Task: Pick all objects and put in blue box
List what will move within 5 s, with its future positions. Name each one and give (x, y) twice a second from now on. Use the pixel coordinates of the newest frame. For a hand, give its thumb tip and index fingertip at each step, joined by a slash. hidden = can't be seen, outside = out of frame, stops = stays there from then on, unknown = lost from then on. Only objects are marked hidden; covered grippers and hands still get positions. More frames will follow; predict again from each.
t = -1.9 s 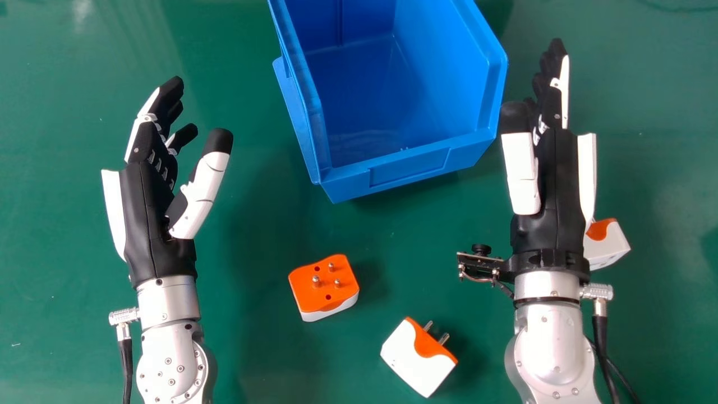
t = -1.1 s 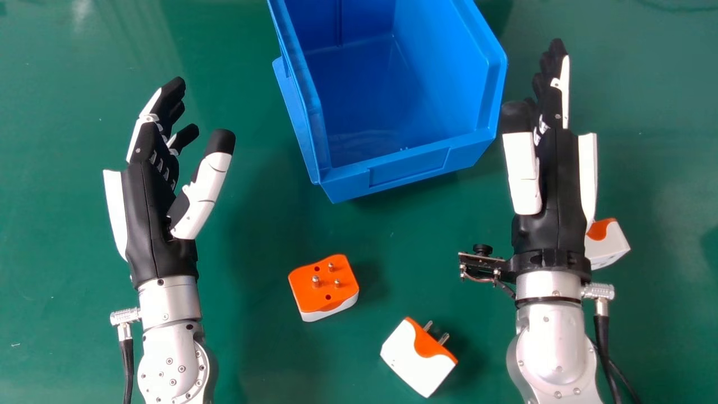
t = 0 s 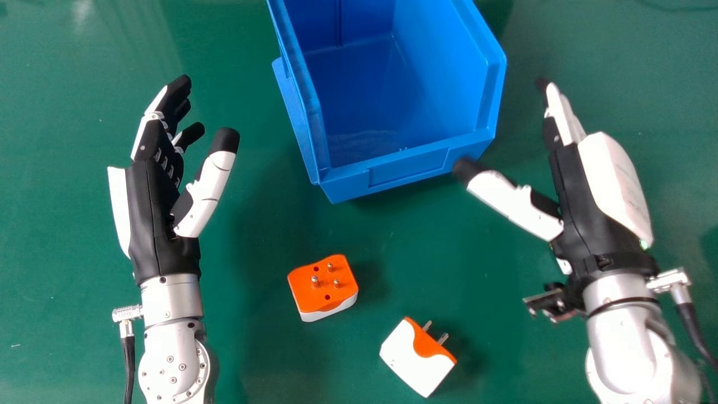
right robot hand: (459, 167)/(542, 82) (468, 230)/(564, 136) (475, 252)/(569, 141) (487, 268)/(574, 154) (499, 279)/(583, 167) (505, 283)/(587, 176) (510, 293)/(586, 186) (513, 291)/(587, 189) (515, 284)/(589, 187) (522, 283)/(591, 186) (535, 291)/(593, 187)

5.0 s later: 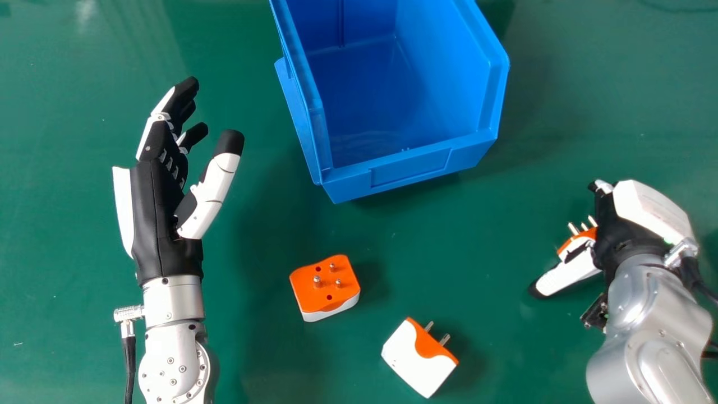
white and orange plug adapter: (589, 250) (587, 250) (568, 252) (565, 234) (562, 215) (545, 196) (506, 175) (487, 175) (461, 176) (447, 143) (415, 109)
right robot hand: (535, 291)/(593, 187) (547, 276)/(592, 192) (530, 278)/(564, 218) (523, 259)/(559, 201) (517, 240)/(553, 185) (498, 221)/(535, 164) (461, 206)/(496, 141) (443, 210)/(475, 138) (418, 214)/(448, 138) (400, 185)/(432, 102) (369, 153)/(394, 69)

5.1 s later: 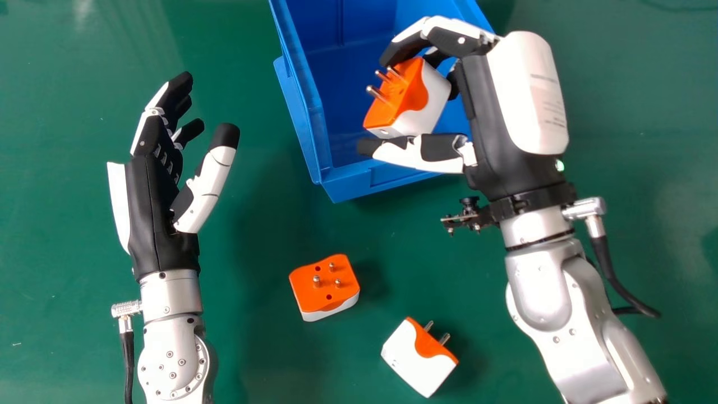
white and orange plug adapter: (407, 102) (392, 86) (382, 84) (378, 101) (380, 107) (356, 94) (330, 78) (320, 67) stops
right robot hand: (362, 147)/(385, 63) (353, 131)/(368, 51) (349, 129)/(357, 55) (349, 145)/(350, 75) (351, 149)/(349, 82) (354, 147)/(345, 41) (360, 137)/(374, 7) (369, 120)/(435, 0) (392, 164)/(465, 23) (403, 233)/(427, 81) (420, 298)/(409, 166)

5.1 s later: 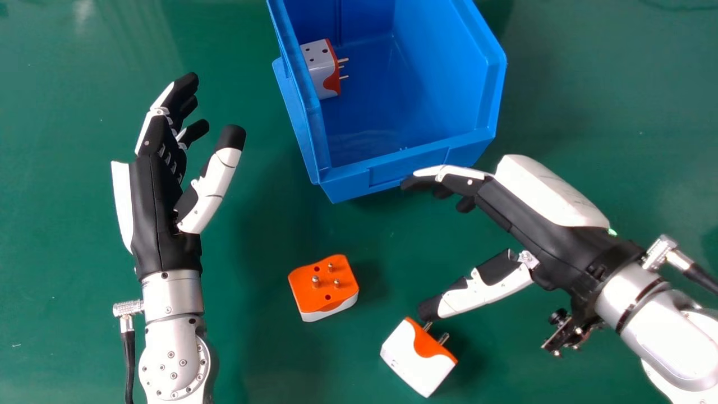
white and orange plug adapter: (418, 357) (418, 357) (418, 357) (418, 357) (418, 357) (418, 357) (418, 357) (416, 358) (414, 355) (412, 352) (406, 345)
right robot hand: (424, 311)/(406, 184) (433, 334)/(423, 223) (427, 355)/(416, 246) (422, 366)/(414, 258) (412, 380)/(404, 270) (403, 393)/(394, 282) (421, 403)/(395, 295) (431, 403)/(403, 313) (424, 401)/(399, 311) (417, 398)/(396, 309) (408, 395)/(392, 305)

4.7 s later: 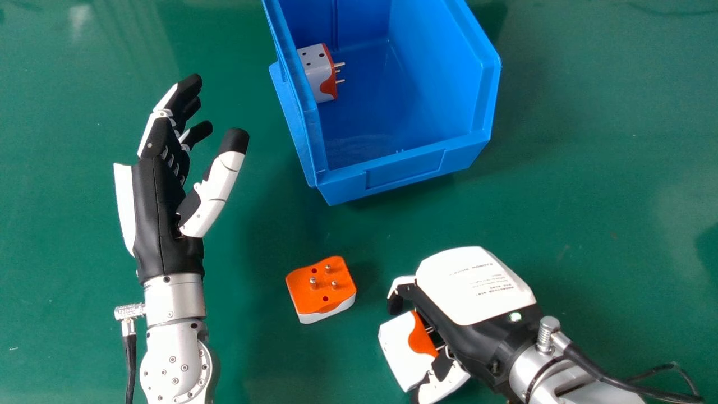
white and orange plug adapter: (409, 350) (404, 342) (401, 334) (401, 337) (402, 339) (407, 314) (412, 289) (421, 255) (429, 216) (423, 185) (413, 139)
right robot hand: (414, 396)/(394, 309) (404, 394)/(390, 302) (404, 385)/(386, 295) (406, 387)/(387, 297) (408, 389)/(388, 300) (408, 364)/(394, 277) (408, 338)/(399, 254) (410, 301)/(410, 218) (412, 260)/(421, 176) (405, 229)/(414, 143) (394, 184)/(405, 94)

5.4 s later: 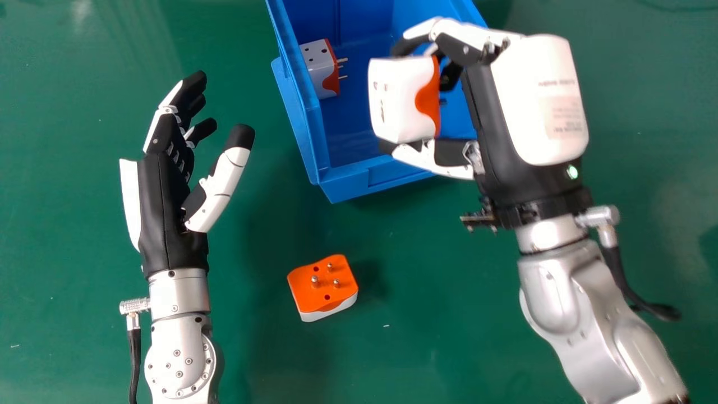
white and orange plug adapter: (405, 99) (386, 44) (381, 66) (376, 89) (368, 104) (358, 109) (348, 115) stops
right robot hand: (384, 145)/(397, 52) (375, 91)/(380, 1) (373, 111)/(373, 27) (372, 131)/(366, 53) (367, 142)/(361, 58) (356, 141)/(360, 32) (345, 139)/(359, 5) (339, 128)/(388, 0) (345, 125)/(435, 0) (369, 178)/(457, 31) (383, 244)/(432, 79)

